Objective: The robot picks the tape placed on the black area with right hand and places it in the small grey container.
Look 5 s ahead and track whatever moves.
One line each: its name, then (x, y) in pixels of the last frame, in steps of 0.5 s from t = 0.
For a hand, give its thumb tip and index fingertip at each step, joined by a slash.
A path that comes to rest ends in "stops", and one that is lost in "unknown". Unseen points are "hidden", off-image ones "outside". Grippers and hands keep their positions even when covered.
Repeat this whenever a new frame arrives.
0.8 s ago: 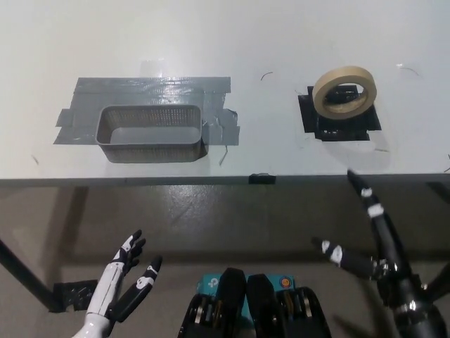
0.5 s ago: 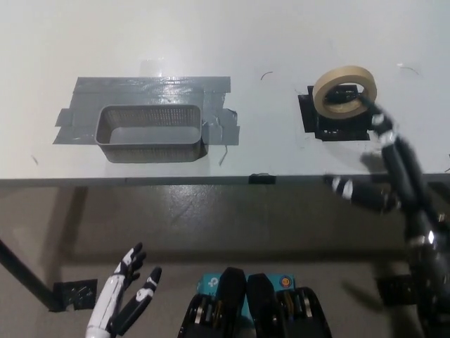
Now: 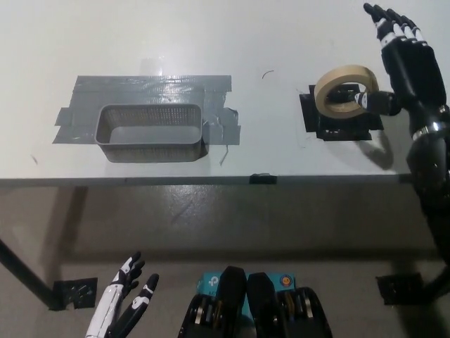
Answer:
beige masking tape roll: (345, 92) (345, 92) (345, 92) (345, 92) (345, 92) (345, 92) (345, 92) (345, 89) (296, 52) (206, 57) (163, 80)
left white robot hand: (155, 275)/(139, 254) (157, 277)/(140, 254) (156, 275)/(139, 251) (156, 269)/(139, 243) (158, 266)/(140, 238) (160, 262)/(142, 234) (161, 257)/(145, 230) (165, 259)/(147, 231) (166, 256)/(148, 226) (172, 252)/(155, 222) (179, 249)/(163, 218)
right black robot hand: (349, 96)/(366, 6) (349, 100)/(356, 16) (355, 82)/(356, 4) (361, 77)/(358, 0) (354, 88)/(348, 6) (347, 101)/(339, 21) (339, 104)/(330, 53) (336, 86)/(327, 39) (286, 52)/(275, 12) (201, 61)/(182, 21) (158, 85)/(135, 39)

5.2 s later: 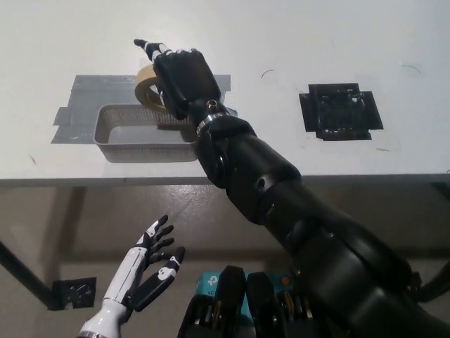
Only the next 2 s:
beige masking tape roll: (165, 87) (164, 117) (160, 124) (158, 124) (155, 125)
left white robot hand: (181, 248)/(166, 217) (189, 235)/(174, 203) (192, 234)/(177, 201) (184, 230)/(176, 206) (174, 227)/(174, 211)
right black robot hand: (158, 90)/(136, 42) (183, 134)/(165, 60) (200, 77)/(190, 15) (277, 74)/(287, 0) (302, 227)/(316, 146)

